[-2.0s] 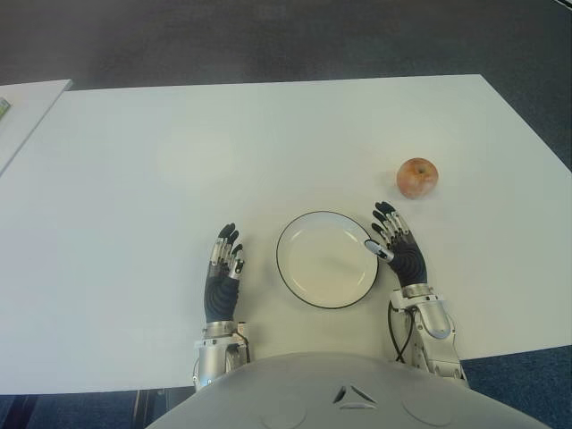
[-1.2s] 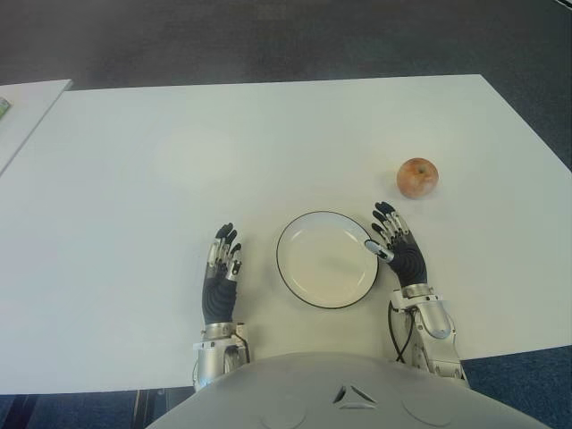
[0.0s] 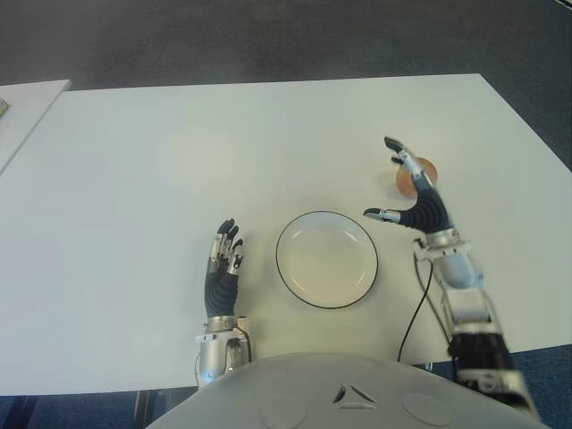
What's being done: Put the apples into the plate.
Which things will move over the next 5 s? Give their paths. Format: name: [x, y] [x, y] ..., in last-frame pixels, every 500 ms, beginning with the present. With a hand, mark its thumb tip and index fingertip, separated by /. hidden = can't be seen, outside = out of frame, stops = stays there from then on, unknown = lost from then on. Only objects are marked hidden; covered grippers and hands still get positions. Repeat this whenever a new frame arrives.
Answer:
right robot hand: [364, 213]/[385, 138] [368, 179]/[375, 110] [369, 167]/[374, 106] [381, 166]/[389, 112] [387, 170]/[398, 121] [390, 174]/[403, 128] [394, 176]/[408, 132] [395, 179]/[412, 136] [395, 181]/[412, 138] [391, 182]/[408, 139] [386, 185]/[403, 144]

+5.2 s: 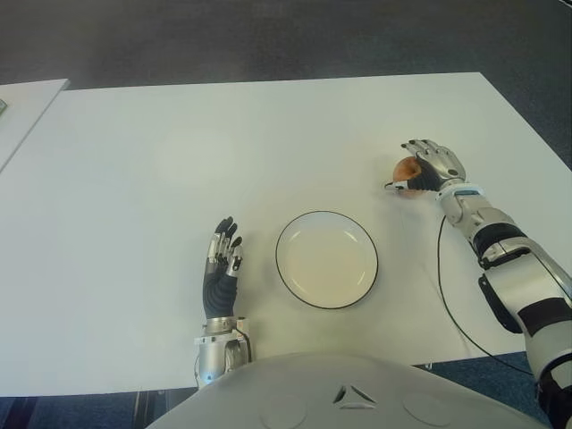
red apple: [414, 178] [416, 177] [416, 177] [416, 177] [416, 177] [417, 177] [417, 177] [419, 173] [421, 153] [407, 142] [380, 159]
left robot hand: [239, 248]/[228, 219] [237, 248]/[226, 220] [233, 248]/[222, 224] [229, 248]/[217, 228] [229, 247]/[215, 227] [228, 246]/[215, 226] [229, 245]/[216, 225] [228, 243]/[215, 224] [232, 245]/[221, 224] [236, 246]/[227, 225] [237, 247]/[227, 225]
right robot hand: [384, 187]/[401, 146] [387, 190]/[406, 148] [386, 189]/[406, 149] [384, 189]/[407, 149] [384, 191]/[403, 159] [384, 189]/[404, 159] [384, 189]/[405, 159] [385, 185]/[406, 155] [387, 168]/[409, 135] [374, 163]/[393, 123] [352, 185]/[361, 139]

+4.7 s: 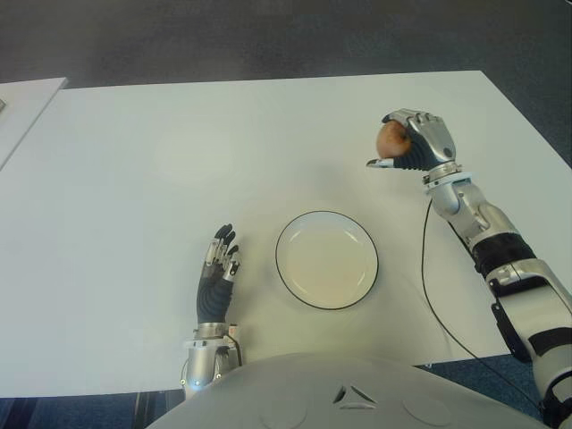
red apple: [399, 141] [367, 171] [340, 189] [331, 217] [331, 238] [337, 247] [338, 255] [338, 260] [336, 262] [333, 264] [332, 266]
right robot hand: [366, 164]/[382, 121] [343, 198]/[347, 152] [321, 224]/[316, 170] [316, 256]/[304, 199] [323, 280]/[302, 223] [334, 290]/[308, 236] [337, 298]/[308, 248] [340, 303]/[309, 255] [339, 304]/[307, 258] [338, 308]/[305, 261] [338, 312]/[303, 263]

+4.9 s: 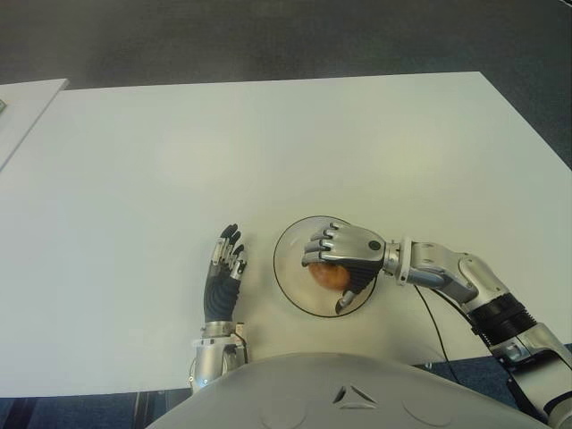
red apple: [332, 266] [332, 266] [334, 268] [343, 272] stops
left robot hand: [243, 246]/[233, 225] [243, 245]/[233, 225] [243, 245]/[233, 224] [242, 248]/[231, 223] [240, 254]/[228, 220] [241, 249]/[231, 220] [243, 246]/[232, 223] [236, 245]/[224, 225] [229, 246]/[217, 226] stops
right robot hand: [338, 312]/[303, 264] [337, 311]/[303, 263] [334, 309]/[301, 257] [327, 295]/[289, 232] [335, 267]/[296, 201] [354, 231]/[322, 175] [383, 203]/[360, 163] [414, 201]/[392, 180] [416, 206]/[396, 187] [404, 213]/[387, 190] [391, 220]/[376, 193]

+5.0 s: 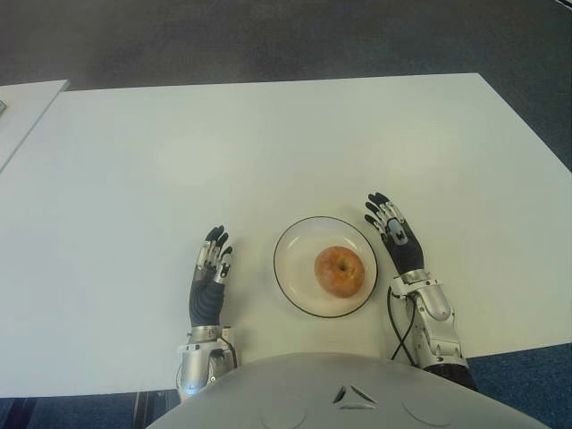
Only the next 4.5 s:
left robot hand: [231, 248]/[218, 227] [231, 250]/[218, 230] [228, 250]/[215, 230] [225, 248]/[212, 228] [224, 248]/[211, 228] [219, 247]/[204, 228] [215, 246]/[199, 227] [216, 250]/[200, 224] [212, 250]/[194, 225] [208, 251]/[188, 225]
right robot hand: [391, 220]/[376, 193] [382, 223]/[374, 193] [384, 220]/[383, 188] [389, 216]/[391, 188] [395, 212]/[400, 189] [398, 211]/[412, 191] [400, 210]/[421, 193] [396, 209]/[416, 191] stops

